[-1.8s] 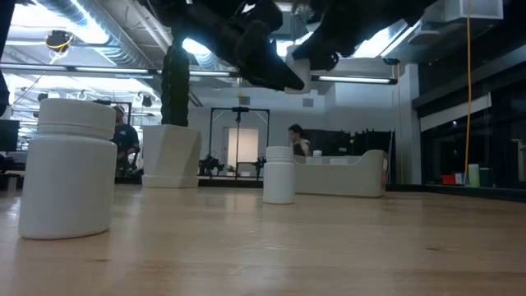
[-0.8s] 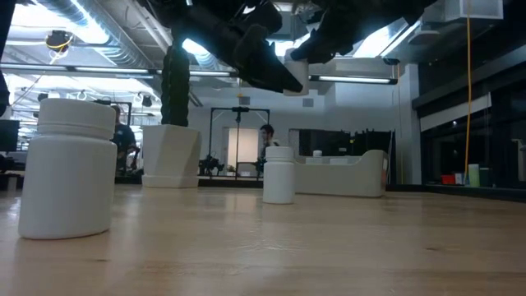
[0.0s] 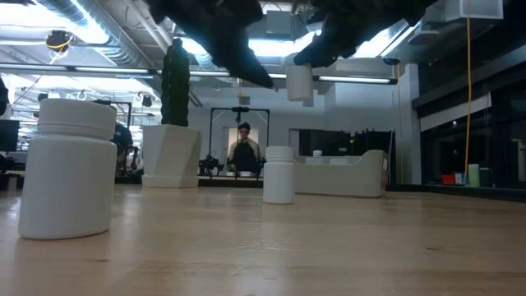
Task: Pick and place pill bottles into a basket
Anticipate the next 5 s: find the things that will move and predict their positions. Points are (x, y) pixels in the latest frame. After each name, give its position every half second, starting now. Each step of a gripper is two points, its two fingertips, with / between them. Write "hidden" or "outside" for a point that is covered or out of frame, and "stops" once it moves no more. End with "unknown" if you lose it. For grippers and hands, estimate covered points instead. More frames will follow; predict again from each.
white pill bottle: (299, 77) (301, 81) (301, 101) (301, 120) (302, 139) (303, 153) (304, 166) (307, 172) stops
robot's left gripper: (271, 86)/(269, 82) (222, 82)/(221, 81) (190, 65)/(190, 65) (189, 59)/(188, 59) (186, 65)/(186, 65) stops
robot's right gripper: (296, 64)/(293, 70) (297, 74)/(294, 77) (297, 82)/(297, 85) (293, 112)/(296, 114) (294, 132)/(299, 133) (295, 137)/(299, 138) (291, 159)/(296, 159) (295, 162)/(300, 162) (297, 162)/(302, 162) (298, 164)/(304, 163) (301, 167)/(307, 166)

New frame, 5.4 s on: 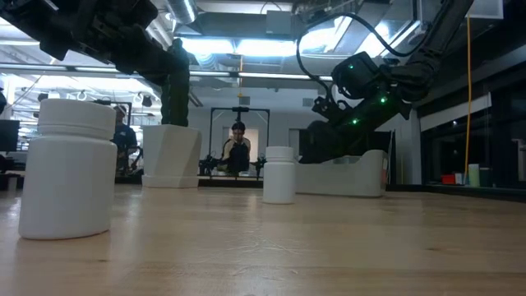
robot's left gripper: (185, 67)/(185, 67) (186, 67)/(185, 67) (186, 67)/(185, 67) (186, 67)/(185, 67) (186, 68)/(185, 66) (194, 70)/(183, 60) (195, 71)/(180, 57) (179, 84)/(164, 67) (117, 62)/(57, 10) (60, 144)/outside (66, 218)/outside
robot's right gripper: (300, 166)/(306, 166) (298, 165)/(307, 165) (295, 147)/(303, 147) (293, 118)/(299, 118) (295, 115)/(295, 115) (293, 111)/(293, 111) (293, 110)/(293, 110) (292, 99)/(292, 99) (300, 90)/(300, 90) (302, 85)/(302, 85) (302, 85)/(302, 85)

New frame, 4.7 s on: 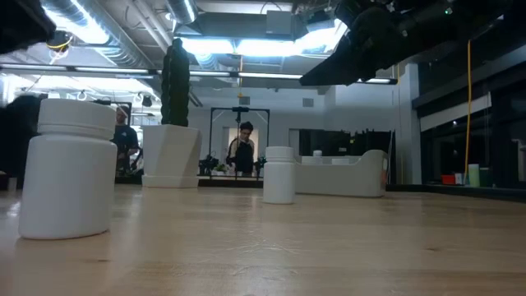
white pill bottle: (69, 169) (76, 169) (83, 169) (86, 163) (89, 156) (104, 123) (140, 90) (178, 98) (207, 107) (223, 107) (228, 104)
robot's left gripper: (57, 182)/outside (87, 215)/(15, 229) (118, 214)/(72, 225) (127, 211)/(85, 224) (120, 213)/(89, 224) (125, 177)/(91, 176) (156, 115)/(132, 105) (192, 131)/(178, 125) (218, 130)/(210, 124) (232, 125)/(229, 121) (234, 122)/(232, 119)
robot's right gripper: (302, 85)/(302, 85) (302, 85)/(302, 85) (302, 86)/(302, 86) (304, 89)/(304, 89) (304, 91)/(304, 91) (305, 92)/(305, 92) (308, 98)/(308, 98) (308, 107)/(308, 107) (306, 111)/(306, 111) (296, 95)/(296, 95) (294, 89)/(294, 90)

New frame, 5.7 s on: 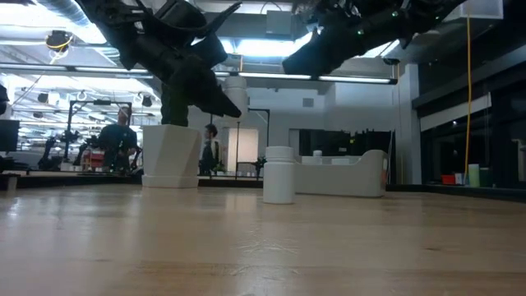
white pill bottle: (235, 99) (243, 99) (251, 100) (255, 101) (255, 101) (255, 100) (257, 102) (260, 104) (282, 110) (300, 115) (318, 120)
robot's left gripper: (241, 118)/(239, 115) (257, 123)/(255, 122) (261, 118)/(259, 117) (259, 120)/(258, 119) (259, 120)/(257, 119) (260, 118)/(259, 118) (262, 116)/(261, 115) (257, 108)/(254, 106) (233, 106)/(227, 102) (221, 121)/(221, 121) (215, 119)/(215, 119)
robot's right gripper: (284, 67)/(286, 74) (279, 74)/(279, 83) (275, 75)/(274, 84) (263, 79)/(263, 88) (254, 85)/(255, 91) (250, 87)/(251, 92) (251, 89)/(252, 91) (255, 94)/(256, 96) (276, 94)/(277, 96) (293, 102)/(294, 103) (320, 103)/(321, 104)

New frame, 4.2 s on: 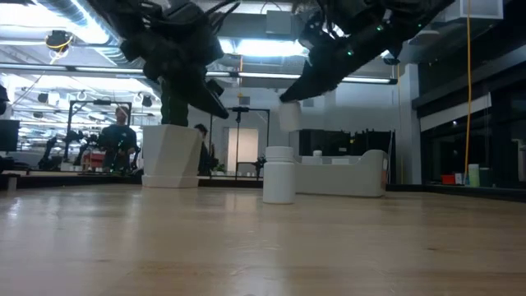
white pill bottle: (289, 113) (307, 117) (325, 122) (334, 132) (332, 149) (332, 160) (333, 165) (333, 167) (333, 171) stops
robot's left gripper: (227, 115)/(223, 113) (221, 122)/(221, 122) (207, 112)/(207, 112) (204, 107)/(204, 107) stops
robot's right gripper: (282, 102)/(283, 104) (305, 104)/(307, 105) (325, 107)/(326, 109) (328, 123)/(332, 123) (323, 140)/(328, 139) (320, 152)/(325, 151) (325, 152)/(331, 151) (324, 157)/(330, 156) (324, 162)/(330, 161) stops

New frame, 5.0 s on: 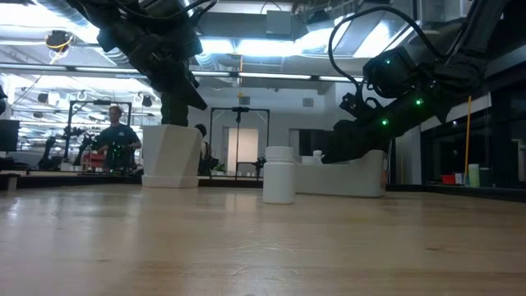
robot's left gripper: (205, 107)/(204, 107) (205, 107)/(205, 107) (205, 107)/(205, 107) (205, 108)/(205, 107) (219, 99)/(213, 95) (217, 97)/(203, 88) (205, 127)/(197, 116) (213, 159)/(202, 157) (229, 172)/(218, 173) (237, 166)/(227, 166) (255, 191)/(246, 194)
robot's right gripper: (323, 165)/(329, 164) (322, 165)/(330, 164) (321, 157)/(330, 155) (326, 122)/(332, 122) (341, 104)/(342, 104) stops

